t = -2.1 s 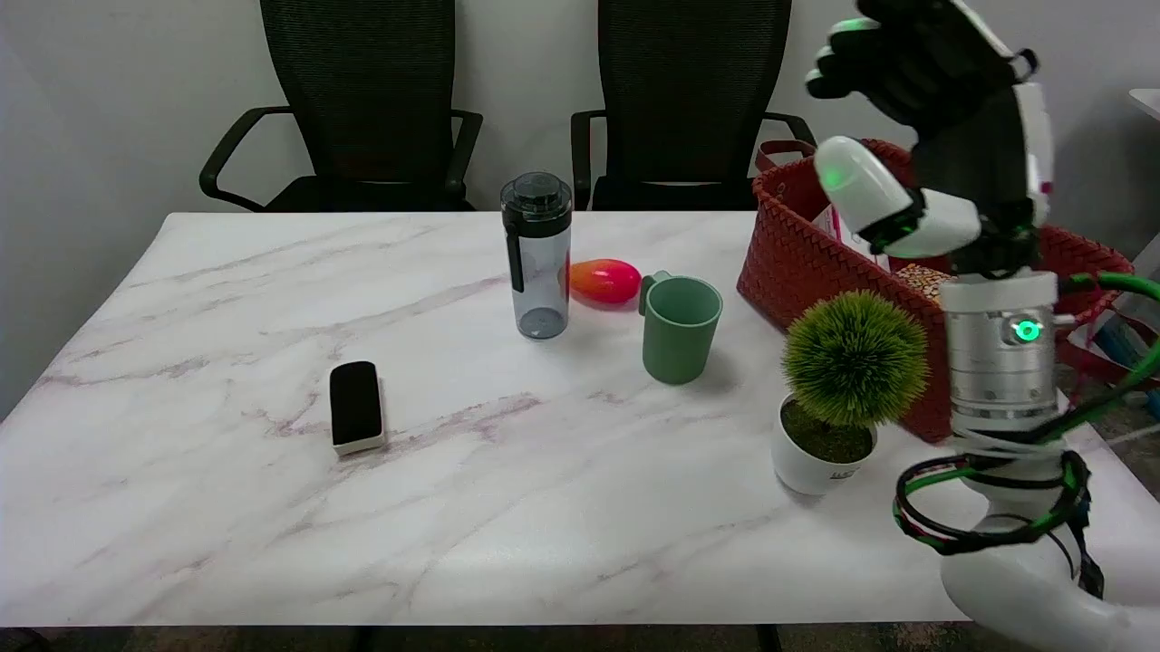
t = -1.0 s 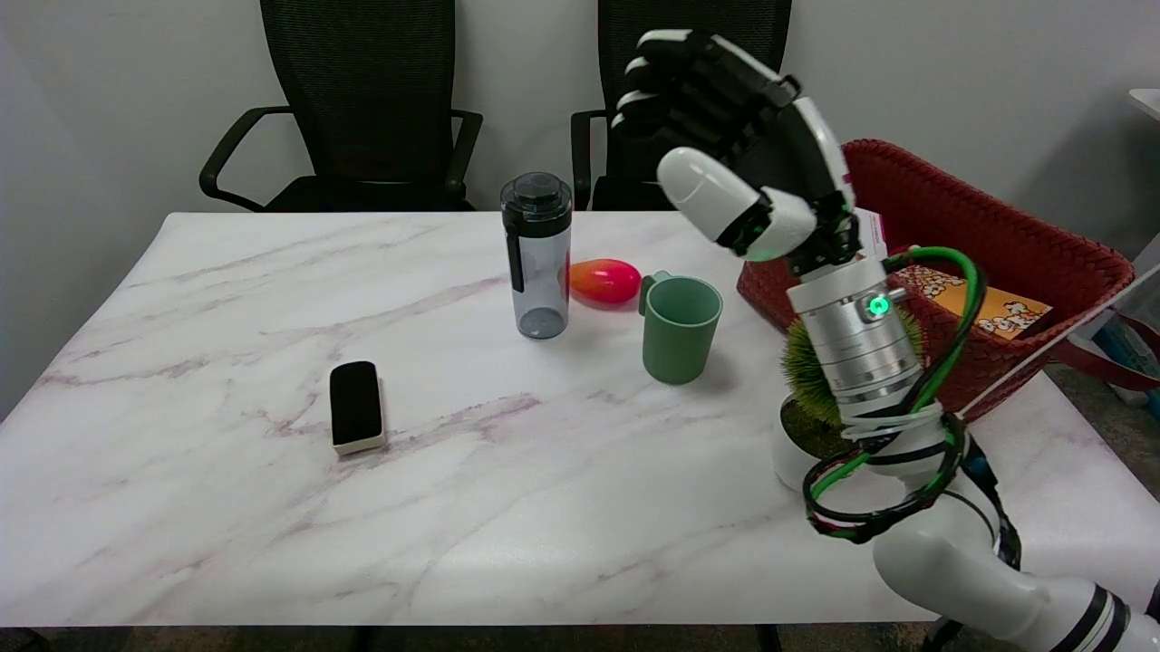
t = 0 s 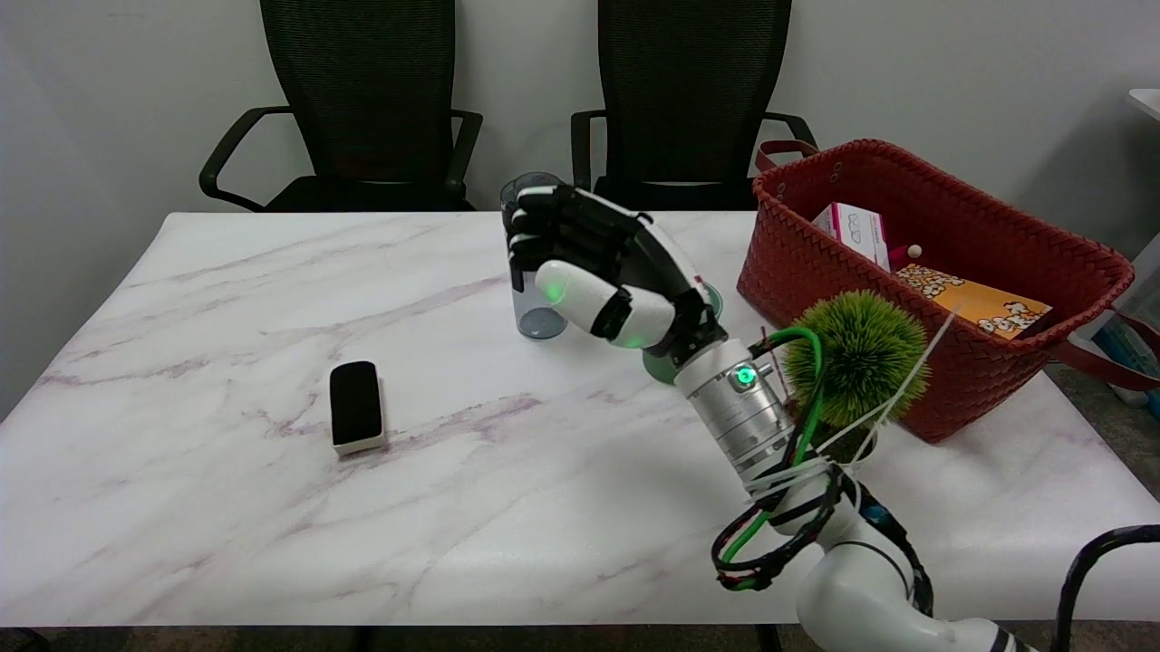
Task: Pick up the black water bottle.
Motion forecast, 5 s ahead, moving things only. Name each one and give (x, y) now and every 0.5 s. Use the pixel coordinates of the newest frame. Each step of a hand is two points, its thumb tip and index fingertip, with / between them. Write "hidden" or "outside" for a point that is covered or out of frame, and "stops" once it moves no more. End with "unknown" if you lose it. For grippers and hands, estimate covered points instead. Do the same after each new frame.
five-fingered robot hand: (540, 273)/(513, 259) (507, 299)/(495, 290) (486, 312)/(484, 288) (477, 303)/(486, 271) (502, 299)/(521, 260) (517, 296)/(573, 225) (523, 295)/(588, 219) (521, 292)/(582, 221) (517, 290)/(583, 218) (521, 285)/(590, 216) (521, 281)/(592, 215)

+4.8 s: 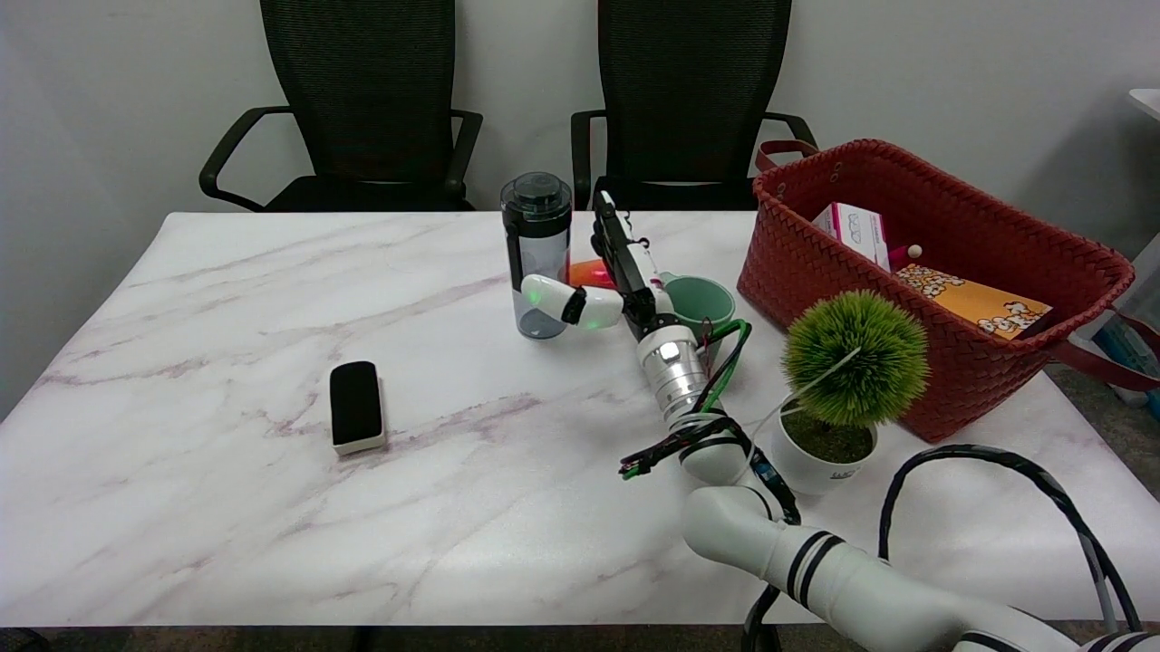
five-fingered robot hand: (524, 283)/(594, 216) (518, 279)/(588, 215) (512, 276)/(582, 214) (499, 277)/(565, 214) (483, 275)/(548, 215) (478, 275)/(544, 216) (485, 278)/(552, 217) (495, 279)/(562, 217) (504, 275)/(573, 215) (506, 271)/(575, 212) (501, 276)/(565, 211)

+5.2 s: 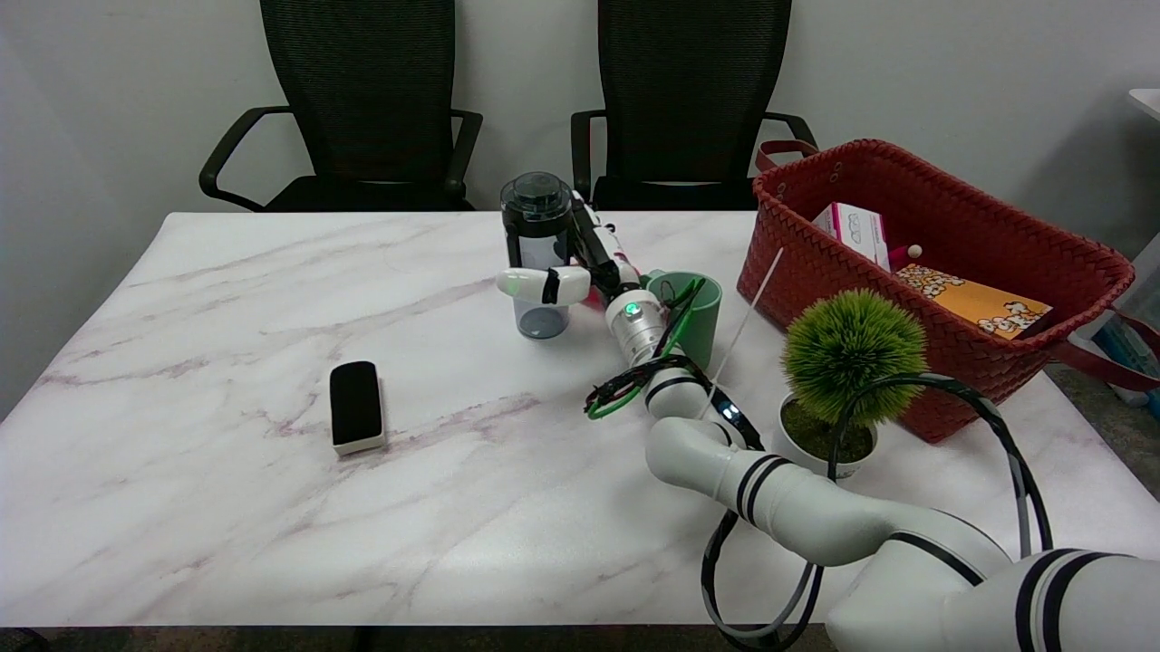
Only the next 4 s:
black-lidded translucent water bottle: (538, 254) (538, 254) (538, 254) (539, 255) (541, 256) (543, 258) (538, 253) (529, 242) (522, 234)
five-fingered robot hand: (498, 281)/(558, 212) (493, 285)/(539, 217) (491, 286)/(524, 225) (492, 285)/(517, 231) (494, 283)/(515, 235) (496, 281)/(514, 239) (490, 274)/(507, 234) (478, 263)/(498, 223) (469, 254)/(491, 214)

